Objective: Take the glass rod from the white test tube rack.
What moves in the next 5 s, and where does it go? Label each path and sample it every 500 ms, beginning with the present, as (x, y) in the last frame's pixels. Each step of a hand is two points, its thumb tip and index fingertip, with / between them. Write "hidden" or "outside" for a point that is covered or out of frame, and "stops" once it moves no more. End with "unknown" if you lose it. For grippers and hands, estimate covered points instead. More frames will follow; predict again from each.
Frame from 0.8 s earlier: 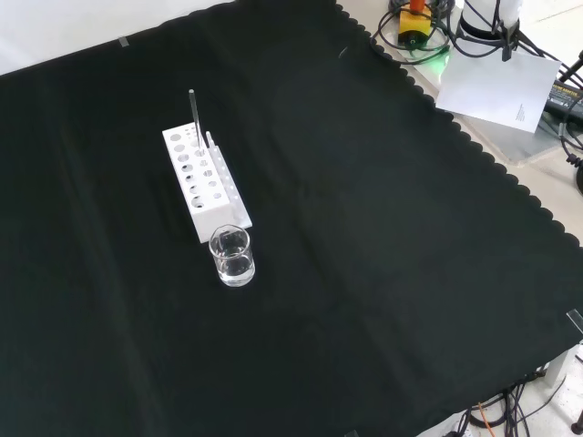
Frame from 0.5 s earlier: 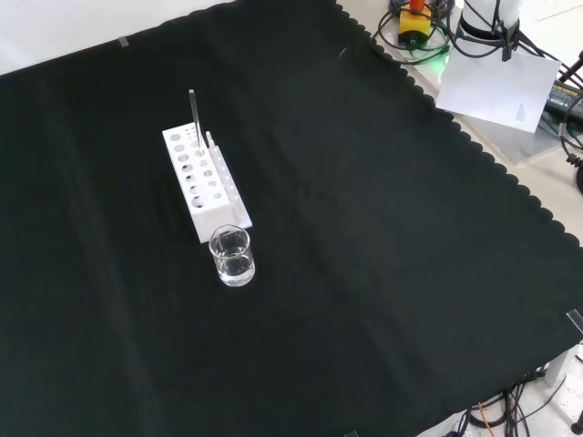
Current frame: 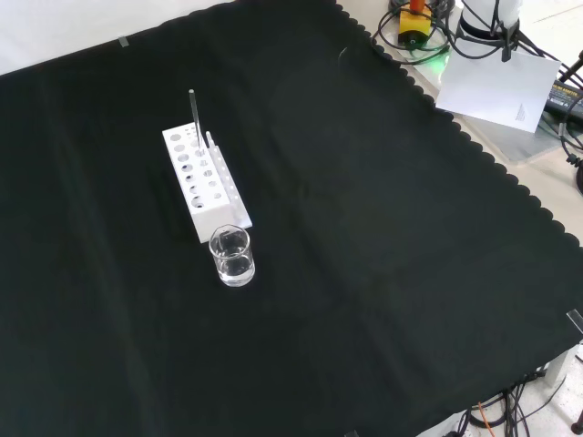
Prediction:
white and black robot hand: outside outside outside (220, 19)/(134, 0) (200, 39)/(117, 13) (205, 68)/(128, 51) (214, 88)/(143, 79) (216, 98)/(151, 92) (213, 103)/(169, 96) (209, 105)/(179, 98) (204, 106)/(179, 98)

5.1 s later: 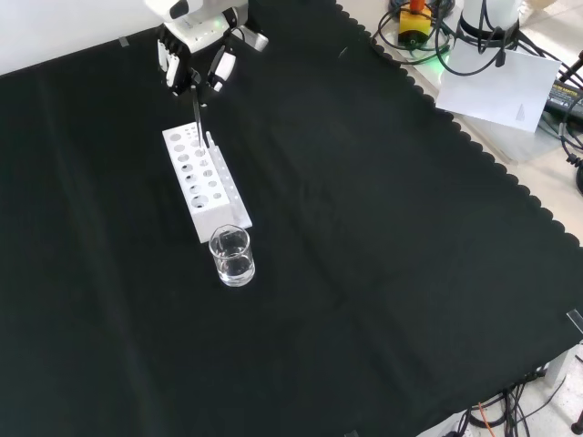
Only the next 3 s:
clear glass rod: (200, 140) (199, 141) (197, 139) (195, 131) (194, 118) (195, 101) (196, 85)
white and black robot hand: (202, 106)/(179, 98) (200, 108)/(183, 103) (199, 107)/(185, 102) (198, 97)/(184, 92) (196, 82)/(182, 79) (197, 62)/(183, 59) (198, 43)/(183, 39)

